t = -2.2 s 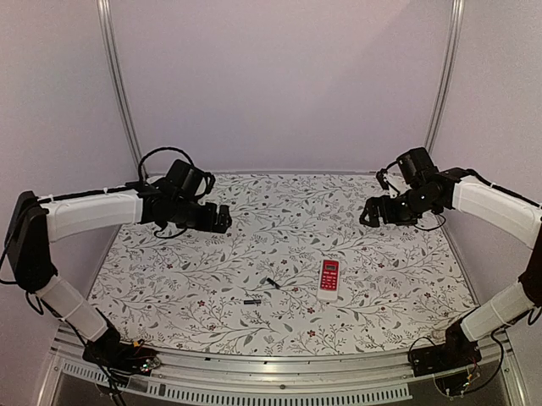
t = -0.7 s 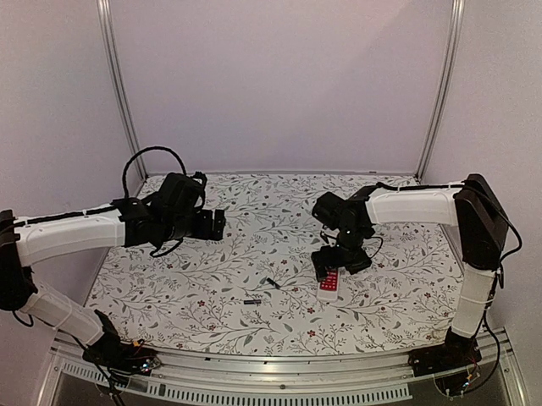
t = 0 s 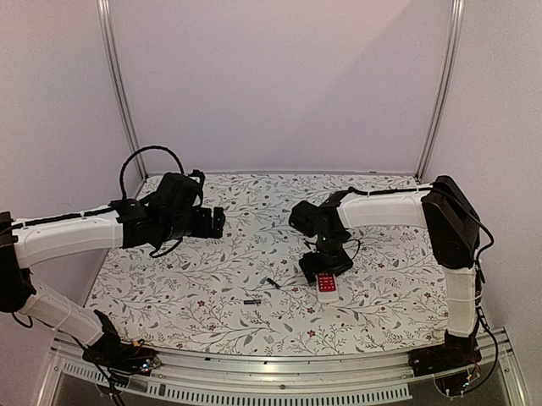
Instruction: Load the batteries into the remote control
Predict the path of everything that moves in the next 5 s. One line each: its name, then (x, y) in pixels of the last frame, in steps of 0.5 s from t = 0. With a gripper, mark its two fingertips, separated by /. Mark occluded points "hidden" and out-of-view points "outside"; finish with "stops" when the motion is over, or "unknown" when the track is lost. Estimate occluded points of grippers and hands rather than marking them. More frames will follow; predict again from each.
red and white remote control: (326, 282) (327, 283) (315, 236) (295, 190) (282, 176) (278, 176) (284, 178) (292, 192) (302, 203) (312, 209) (319, 205)
white battery cover: hidden hidden hidden (290, 210) (285, 207) (281, 206) (282, 210) (284, 218) (288, 225) (294, 228) (299, 222)
robot's left gripper: (190, 216)/(224, 219) (187, 214)/(220, 217) (197, 204)/(225, 212) (253, 208)/(264, 229) (289, 201)/(295, 224) (297, 198)/(298, 212) (296, 202)/(299, 212) (283, 202)/(297, 217) (294, 219)/(308, 238) (296, 220)/(309, 241) (292, 215)/(311, 246)
robot's right gripper: (311, 284)/(336, 274) (317, 284)/(334, 275) (304, 240)/(322, 234) (288, 187)/(301, 186) (276, 174)/(283, 175) (274, 177)/(281, 177) (283, 169)/(295, 169) (307, 180)/(333, 181) (308, 188)/(331, 190) (311, 195)/(327, 199) (316, 198)/(320, 200)

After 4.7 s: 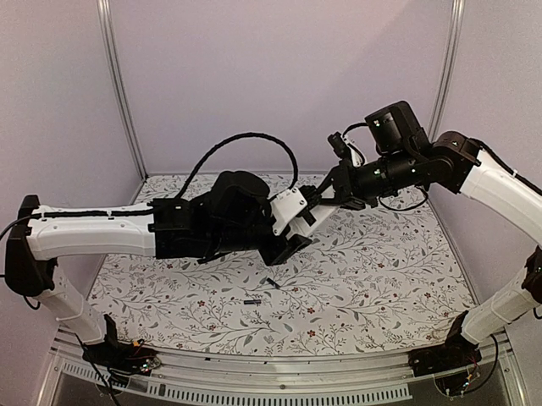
red and white remote control: (315, 212) (323, 199) (323, 176) (315, 168) (317, 169) (318, 169) (321, 168) (327, 167) (341, 179) (345, 205) (344, 218)
white battery cover: (296, 229) (301, 215) (296, 189) (286, 182) (287, 182) (287, 182) (286, 182) (286, 183) (265, 203) (241, 237) (239, 252)
robot's left gripper: (296, 220)/(309, 242) (281, 206)/(307, 239) (264, 186)/(280, 191) (285, 184)/(294, 181) (288, 182)/(293, 180) (287, 182)/(291, 180) (283, 182)/(290, 179) (286, 180)/(287, 180) (263, 191)/(264, 191) (240, 241)/(241, 241) (239, 264)/(240, 263)
robot's right gripper: (313, 198)/(320, 201) (325, 186)/(328, 188) (328, 163)/(330, 165) (321, 156)/(323, 158) (322, 157)/(323, 159) (323, 156)/(325, 158) (326, 155)/(328, 157) (330, 158)/(332, 160) (350, 166)/(353, 168) (347, 194)/(350, 196) (346, 210)/(348, 212)

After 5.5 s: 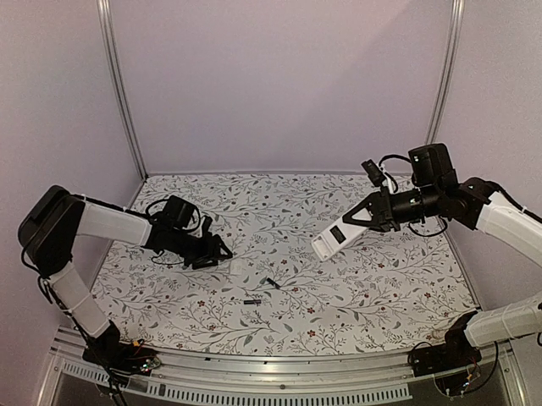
red and white remote control: (343, 232) (338, 238) (329, 239) (319, 241) (320, 212) (324, 195) (323, 192) (321, 195) (314, 215) (307, 249) (311, 266)
robot's left gripper: (217, 262)/(231, 255) (252, 234)/(264, 240) (300, 252)/(303, 262) (300, 255)/(304, 262) (304, 236)/(305, 239) (306, 213)/(305, 213) (306, 204)/(306, 202) (307, 201)/(306, 200) (299, 217)/(299, 218) (287, 250)/(287, 252) (295, 262)/(294, 264)
robot's right gripper: (345, 219)/(347, 221) (340, 230)/(341, 231) (323, 239)/(323, 239) (319, 229)/(320, 229) (327, 201)/(327, 202) (332, 182)/(332, 183) (332, 180)/(331, 181) (330, 180)/(330, 182) (337, 200)/(341, 203) (338, 250)/(341, 249) (329, 277)/(332, 274)

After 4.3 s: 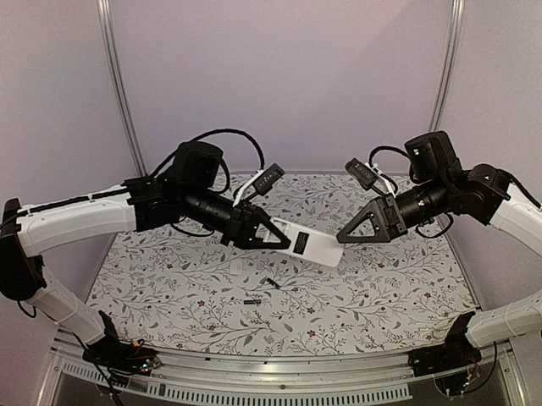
red and white remote control: (306, 244) (309, 260) (311, 268) (310, 266) (320, 260) (331, 264) (341, 274) (349, 277) (353, 277) stops
robot's left gripper: (289, 241)/(288, 243) (293, 260)/(292, 261) (297, 264)/(296, 265) (296, 254)/(295, 259) (244, 208)/(255, 222) (238, 266)/(249, 282) (246, 284)/(252, 295) (267, 272)/(270, 288) (262, 257)/(277, 269) (256, 266)/(276, 264) (256, 273)/(271, 270)
robot's right gripper: (339, 238)/(342, 238) (331, 274)/(334, 271) (323, 278)/(324, 276) (320, 278)/(320, 276) (328, 263)/(329, 263) (336, 271)/(337, 271) (343, 281)/(346, 281) (352, 284)/(355, 285) (356, 284)/(359, 285) stops

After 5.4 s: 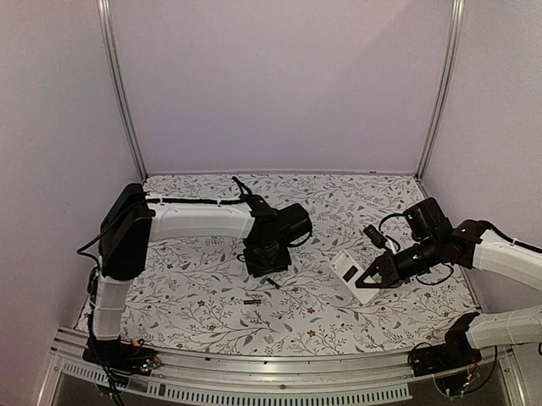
red and white remote control: (355, 277) (355, 277) (354, 277) (347, 279) (341, 281) (331, 280) stops
small black battery: (273, 283) (273, 284) (274, 280) (279, 258) (285, 236) (318, 252) (319, 254) (315, 257) (311, 261) stops
robot's left gripper: (262, 273)/(275, 270) (267, 280)/(277, 278) (268, 283)/(274, 282) (267, 280)/(269, 280) (282, 231)/(283, 232) (321, 250)/(322, 251) (321, 250)/(322, 251) (315, 257)/(316, 258) (312, 258)/(313, 260) (307, 255)/(311, 262) (302, 248)/(312, 263)
robot's right gripper: (358, 284)/(361, 284) (358, 284)/(361, 284) (358, 284)/(361, 285) (357, 286)/(360, 286) (346, 288)/(348, 289) (336, 286)/(338, 288) stops

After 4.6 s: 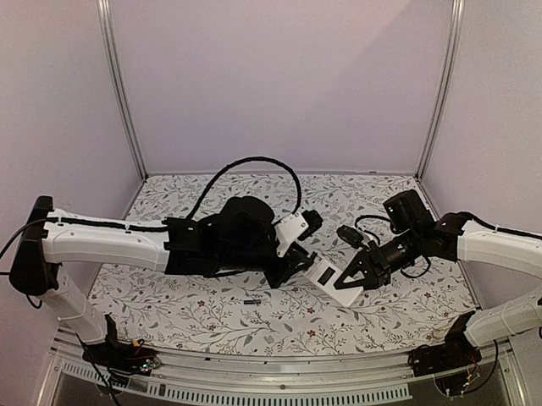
red and white remote control: (332, 279) (332, 278) (328, 266) (326, 261) (325, 260) (326, 260) (326, 261) (327, 260) (327, 261) (330, 268) (333, 272)
small black battery: (310, 261) (310, 259) (308, 247) (306, 242) (306, 240) (306, 241) (306, 242) (308, 241) (307, 242) (308, 251) (310, 255)
robot's left gripper: (306, 254)/(311, 263) (295, 240)/(310, 260) (267, 244)/(292, 238) (292, 253)/(312, 236) (303, 246)/(315, 228) (304, 247)/(313, 230) (304, 244)/(311, 231) (306, 243)/(311, 234) (300, 240)/(313, 227) (293, 211)/(312, 215) (294, 248)/(307, 257)
robot's right gripper: (337, 287)/(338, 289) (339, 288)/(340, 289) (333, 276)/(335, 277) (329, 268)/(330, 269) (328, 267)/(330, 268) (329, 269)/(331, 270) (330, 269)/(332, 270) (330, 268)/(333, 269) (330, 269)/(332, 270) (336, 278)/(338, 279) (339, 281)/(340, 282)

